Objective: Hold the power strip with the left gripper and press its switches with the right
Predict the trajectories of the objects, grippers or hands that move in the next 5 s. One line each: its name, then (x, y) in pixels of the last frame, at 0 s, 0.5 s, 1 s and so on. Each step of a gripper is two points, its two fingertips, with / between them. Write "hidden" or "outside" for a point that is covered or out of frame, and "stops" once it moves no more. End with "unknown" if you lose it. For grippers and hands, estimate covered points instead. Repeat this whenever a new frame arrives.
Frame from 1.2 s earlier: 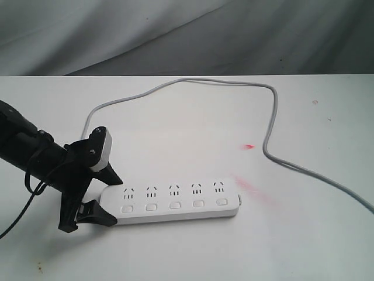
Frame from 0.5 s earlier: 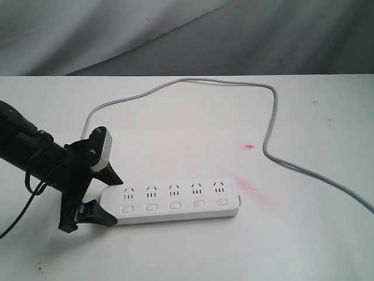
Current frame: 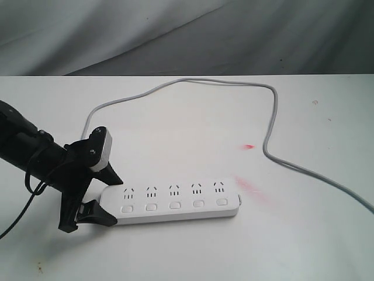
robot's left gripper: (117, 182)/(114, 216) (117, 182)/(114, 216) (117, 182)/(114, 216) (117, 182)/(114, 216) (117, 182)/(114, 216) (117, 183)/(114, 216) (105, 142)/(105, 188) (46, 64)/(46, 64) (28, 43)/(28, 43) outside outside

